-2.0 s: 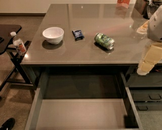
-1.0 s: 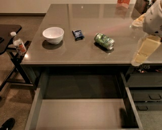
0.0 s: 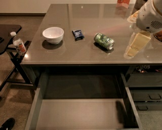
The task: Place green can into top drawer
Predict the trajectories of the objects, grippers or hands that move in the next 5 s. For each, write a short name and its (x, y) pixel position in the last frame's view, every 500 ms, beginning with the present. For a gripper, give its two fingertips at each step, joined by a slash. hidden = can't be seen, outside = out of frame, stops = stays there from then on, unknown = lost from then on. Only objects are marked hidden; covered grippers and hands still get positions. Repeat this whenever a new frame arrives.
green can: (104, 41) (104, 41) (104, 41) (104, 41) (104, 41) (104, 41) (104, 41) (104, 41) (104, 42) (107, 42) (114, 43)
robot gripper with tan fingers: (128, 57)/(128, 20) (119, 54)/(122, 21) (110, 51)/(117, 21) (102, 48)/(112, 23) (96, 47)/(109, 27) (94, 47)/(108, 30) (95, 46)/(108, 31) (97, 44)/(104, 35) (98, 43)/(103, 35) (101, 44)/(106, 35) (107, 45)/(112, 35)

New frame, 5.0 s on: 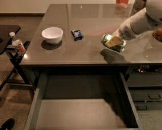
green can: (114, 43) (121, 50) (123, 61) (122, 73) (121, 86) (113, 91) (104, 96) (100, 96) (95, 97) (95, 96) (95, 96)
robot gripper with tan fingers: (107, 45)/(112, 35) (113, 52)/(119, 41) (115, 63)/(120, 51) (114, 75)/(119, 63) (113, 88)/(118, 76) (106, 92)/(111, 80) (98, 98)/(103, 86) (94, 99)/(99, 88) (90, 100)/(95, 90) (90, 99)/(95, 89) (89, 98)/(95, 89)

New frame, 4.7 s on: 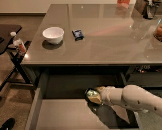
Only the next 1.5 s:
robot gripper with tan fingers: (89, 98)/(95, 89) (89, 98)/(95, 89) (88, 102)/(99, 86) (86, 106)/(103, 83)

